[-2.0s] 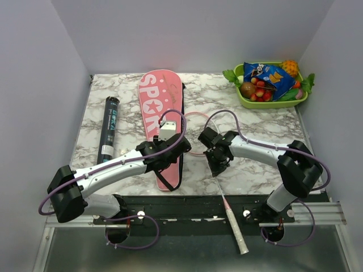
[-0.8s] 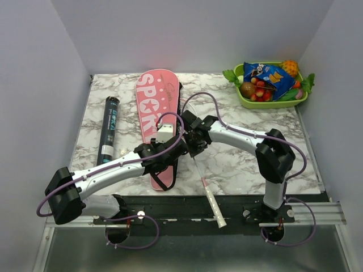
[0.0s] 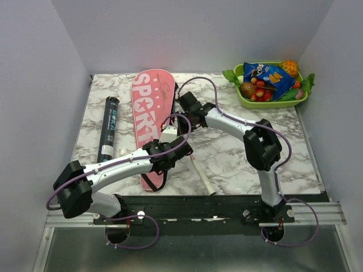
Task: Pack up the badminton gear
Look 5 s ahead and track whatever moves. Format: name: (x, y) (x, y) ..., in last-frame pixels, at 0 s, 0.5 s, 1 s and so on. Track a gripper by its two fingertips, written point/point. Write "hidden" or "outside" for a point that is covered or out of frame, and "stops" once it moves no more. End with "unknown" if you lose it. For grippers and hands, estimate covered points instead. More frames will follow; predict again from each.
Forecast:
badminton racket with white handle: (172, 121) (161, 116) (161, 116) (161, 116) (161, 116) (162, 117) stops
robot's left gripper: (157, 158)/(168, 159) (159, 156)/(170, 158) (151, 160)/(162, 162) (150, 157)/(157, 159) (151, 158)/(151, 158) (175, 154)/(175, 154) (177, 154)/(177, 154) stops
robot's right gripper: (178, 135)/(178, 135) (165, 127)/(165, 127) (167, 125)/(167, 125) (167, 125)/(167, 125) (167, 126)/(167, 126) (166, 126)/(169, 127) (187, 126)/(194, 127) (200, 159)/(205, 160) (194, 169)/(200, 169) (192, 175)/(198, 175) (189, 170)/(190, 170)

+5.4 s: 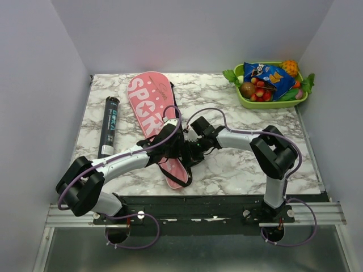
pink racket bag: (158, 122) (158, 121) (159, 123) (167, 129) (168, 131) (168, 131) (168, 132) (168, 132) (168, 132) (169, 132) (181, 128)
robot's left gripper: (180, 152)/(180, 152) (179, 152)/(179, 152) (180, 154)/(180, 154) (187, 161)/(187, 161) (188, 163)/(188, 163) (188, 164)/(188, 164) (188, 164)/(188, 164) (188, 164)/(188, 164) (188, 165)/(188, 165) (188, 165)/(188, 165) (179, 161)/(179, 161)
robot's right gripper: (182, 168)/(183, 168) (178, 166)/(185, 166) (192, 124)/(199, 127) (183, 119)/(191, 123) (186, 116)/(193, 120) (190, 114)/(197, 118) (176, 108)/(182, 112) (181, 111)/(187, 114) (184, 113)/(190, 116) (180, 116)/(181, 117) (196, 118)/(196, 118)

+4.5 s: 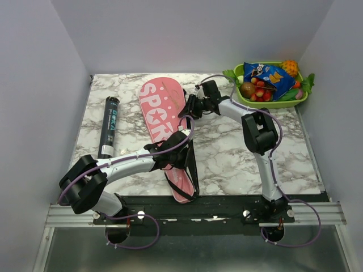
pink racket bag: (168, 132) (181, 128) (184, 131) (184, 135) (186, 131) (186, 131) (185, 131) (185, 129) (184, 129) (184, 126) (187, 125)
robot's left gripper: (188, 165)/(188, 165) (181, 162)/(181, 162) (159, 153)/(159, 153) (149, 157)/(150, 157) (156, 153)/(165, 154) (172, 141)/(177, 142) (172, 139)/(176, 140) (172, 138)/(176, 139) (172, 138)/(175, 138) (172, 135)/(172, 135) (175, 133)/(175, 133)
robot's right gripper: (179, 116)/(182, 118) (194, 118)/(194, 118) (201, 129)/(201, 129) (203, 138)/(211, 143) (233, 134)/(244, 139) (235, 132)/(244, 134) (233, 129)/(239, 130) (232, 126)/(233, 126) (230, 126)/(230, 126) (212, 136)/(212, 136) (184, 148)/(184, 148)

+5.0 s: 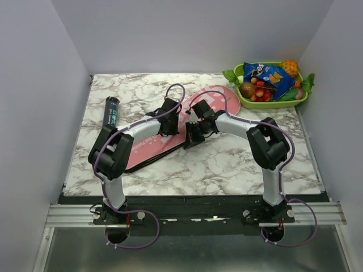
pink racket bag: (187, 125) (185, 126) (184, 125) (183, 120) (186, 116) (188, 116) (191, 120) (196, 125) stops
robot's left gripper: (175, 133)/(175, 133) (165, 135)/(172, 135) (145, 148)/(151, 147) (145, 145)/(150, 144) (150, 138)/(155, 137) (155, 139)/(159, 138) (154, 148)/(159, 147) (158, 162)/(164, 161) (163, 170)/(168, 170) stops
robot's right gripper: (184, 148)/(184, 148) (186, 151)/(186, 151) (192, 148)/(192, 148) (187, 137)/(187, 137) (190, 140)/(190, 140) (161, 162)/(161, 162) (167, 175)/(167, 175) (181, 177)/(181, 177) (185, 178)/(185, 178) (177, 188)/(177, 188) (165, 194)/(165, 194)

